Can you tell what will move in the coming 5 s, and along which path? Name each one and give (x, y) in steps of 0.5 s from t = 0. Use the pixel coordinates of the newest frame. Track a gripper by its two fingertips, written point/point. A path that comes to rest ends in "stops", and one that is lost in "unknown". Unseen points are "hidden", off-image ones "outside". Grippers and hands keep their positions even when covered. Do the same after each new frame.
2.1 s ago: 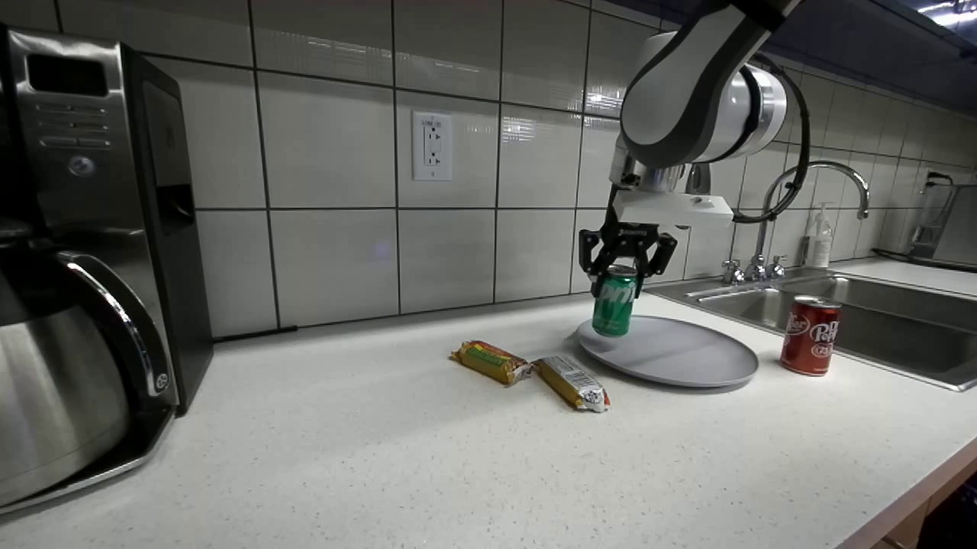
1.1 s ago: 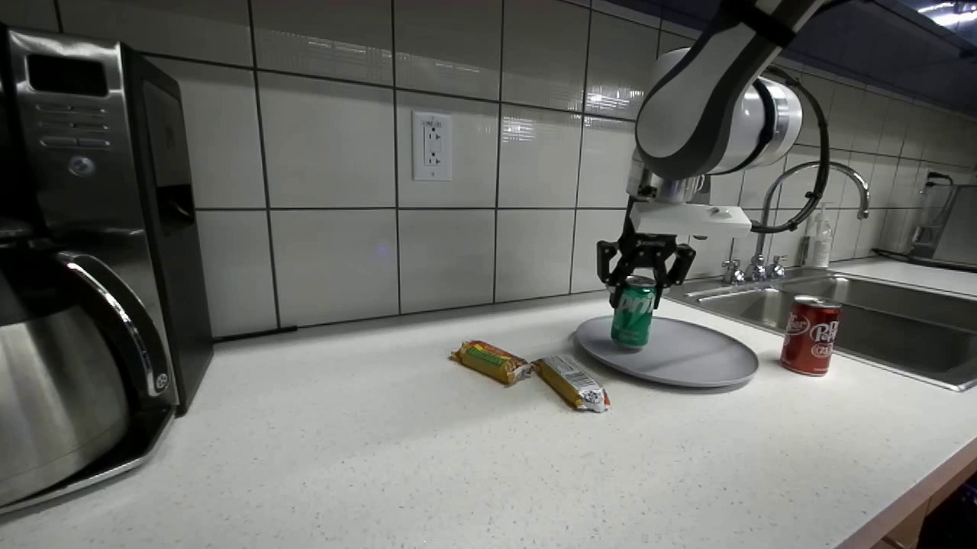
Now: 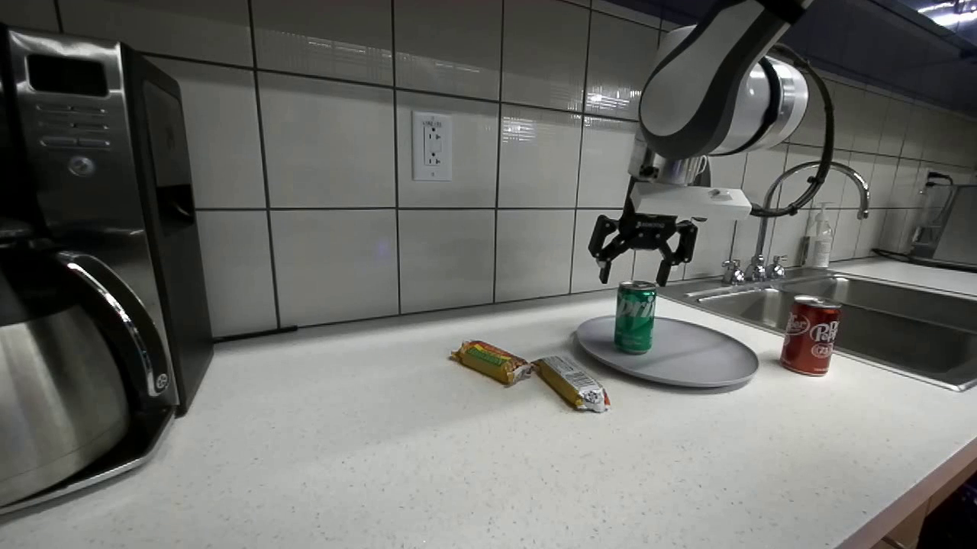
gripper: (658, 284)/(605, 283) (670, 266)/(617, 263) (709, 261)/(652, 255) (753, 266)/(690, 258) (798, 272)/(730, 263) (841, 281)/(766, 270) (872, 294)/(792, 281) (869, 298)/(790, 285) (854, 308)/(779, 296) (851, 320)/(776, 308) (848, 326)/(778, 315)

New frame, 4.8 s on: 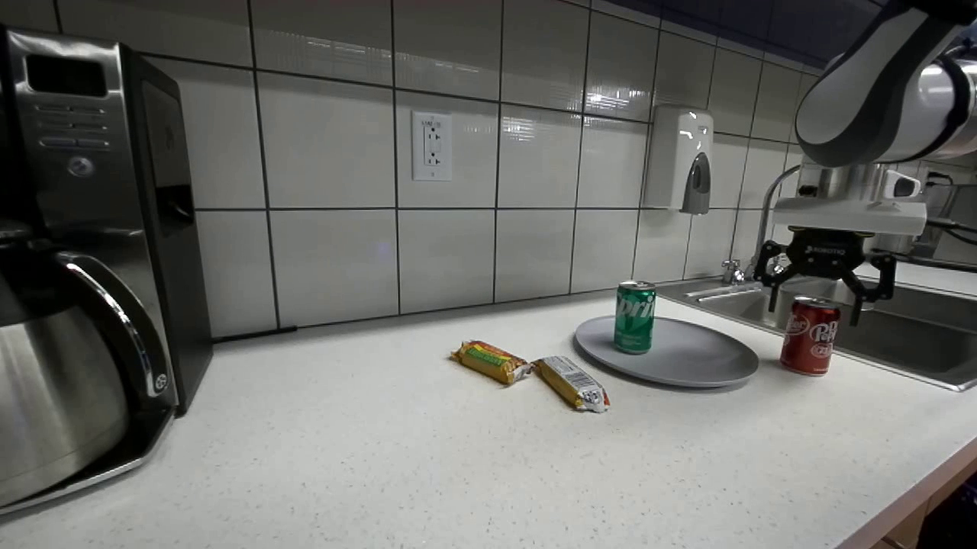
red Dr Pepper can: (811, 335) (807, 333) (801, 329) (787, 305) (762, 290) (732, 284) (718, 294) (706, 304) (698, 308) (690, 311) (687, 313)
gripper: (850, 324)/(776, 312) (836, 328)/(787, 320) (829, 322)/(781, 314) (816, 300)/(769, 293) (788, 283)/(743, 276) (756, 276)/(714, 271) (742, 285)/(702, 281) (726, 296)/(687, 294) (710, 302)/(672, 302) (715, 296)/(663, 297) (713, 282)/(658, 282)

